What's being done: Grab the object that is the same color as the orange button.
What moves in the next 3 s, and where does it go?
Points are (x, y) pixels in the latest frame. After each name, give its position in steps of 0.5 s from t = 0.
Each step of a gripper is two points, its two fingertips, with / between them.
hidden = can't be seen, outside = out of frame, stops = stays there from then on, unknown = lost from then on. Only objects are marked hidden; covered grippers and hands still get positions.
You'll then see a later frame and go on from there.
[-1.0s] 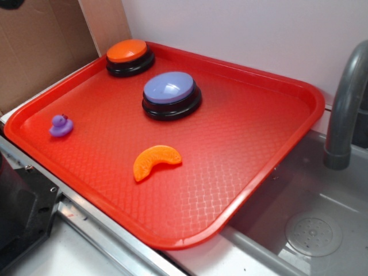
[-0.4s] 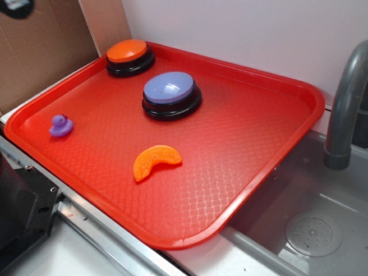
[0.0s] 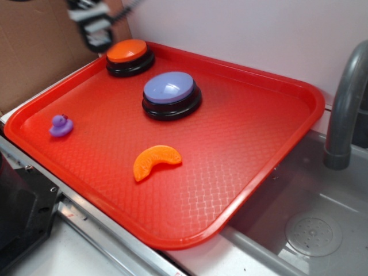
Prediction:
orange toy fruit slice: (156, 160) (156, 160) (156, 160) (156, 160) (157, 159) (154, 149) (137, 120)
robot's right gripper: (99, 23)/(111, 47) (160, 81)/(168, 112) (168, 120)/(173, 153) (168, 138)/(172, 170) (172, 151)/(175, 169) (164, 148)/(170, 165) (126, 86)/(138, 97)

